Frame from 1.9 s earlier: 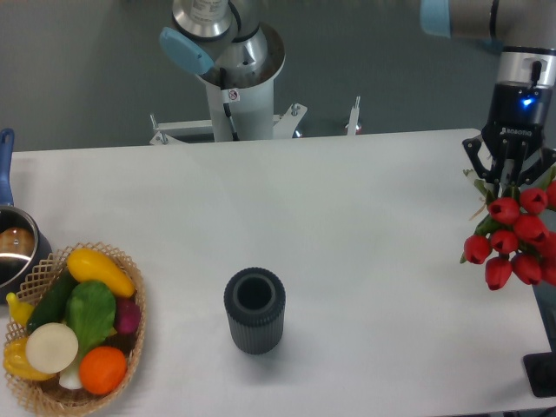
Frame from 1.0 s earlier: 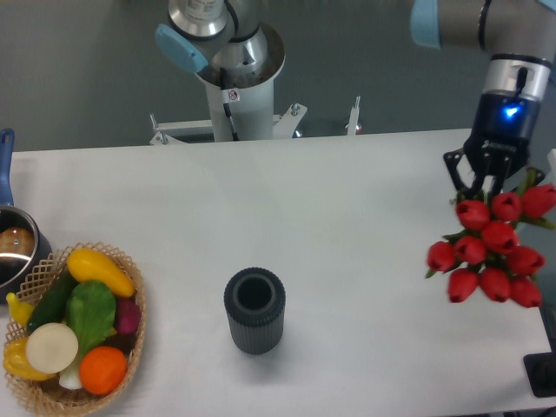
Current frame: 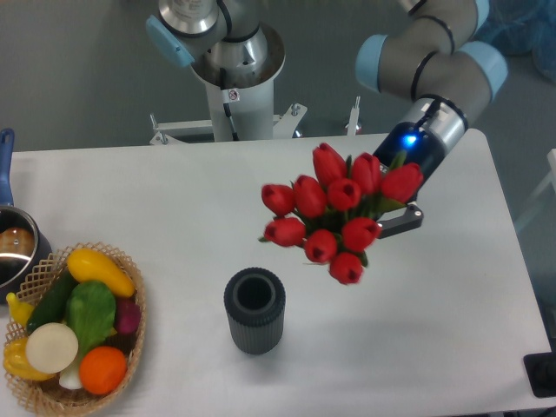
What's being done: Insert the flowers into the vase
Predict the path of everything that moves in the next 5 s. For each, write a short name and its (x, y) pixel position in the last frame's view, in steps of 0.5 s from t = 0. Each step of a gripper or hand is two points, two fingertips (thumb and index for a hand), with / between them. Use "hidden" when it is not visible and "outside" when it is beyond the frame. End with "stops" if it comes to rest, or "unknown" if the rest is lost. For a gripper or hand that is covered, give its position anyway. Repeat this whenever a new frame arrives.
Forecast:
red tulip bouquet: (339, 214) (300, 181) (276, 172) (268, 191) (261, 210) (260, 231) (264, 247) (265, 258) (264, 265) stops
gripper: (341, 251)/(331, 243) (308, 219)/(298, 212) (268, 226)/(259, 219) (253, 243)/(245, 235) (255, 249)/(247, 241) (260, 268)/(252, 260) (264, 276)/(256, 269) (267, 284)/(259, 277) (265, 289)/(258, 282) stops

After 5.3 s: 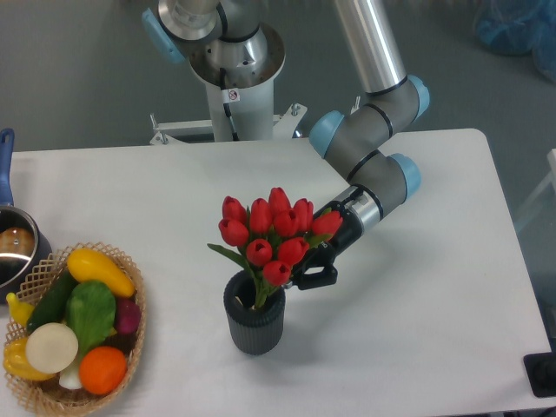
red tulip bouquet: (270, 262) (272, 265) (256, 279) (247, 287) (249, 288) (249, 288) (249, 288) (240, 282) (215, 268) (206, 266) (207, 267)
dark ribbed vase: (255, 311) (255, 312) (256, 311) (257, 311) (257, 311) (257, 311) (257, 311) (248, 304) (226, 292) (220, 293) (221, 294)
human hand: outside outside outside outside outside outside outside (236, 359)/(289, 328) (214, 330)/(259, 301) (229, 355)/(256, 327) outside
gripper: (269, 292)/(256, 280) (270, 296)/(255, 281) (283, 297)/(254, 268) (287, 294)/(251, 259) (321, 276)/(279, 244) (440, 232)/(385, 212) outside/(498, 178) outside/(537, 107) outside/(546, 42) outside/(551, 16) outside/(533, 14)

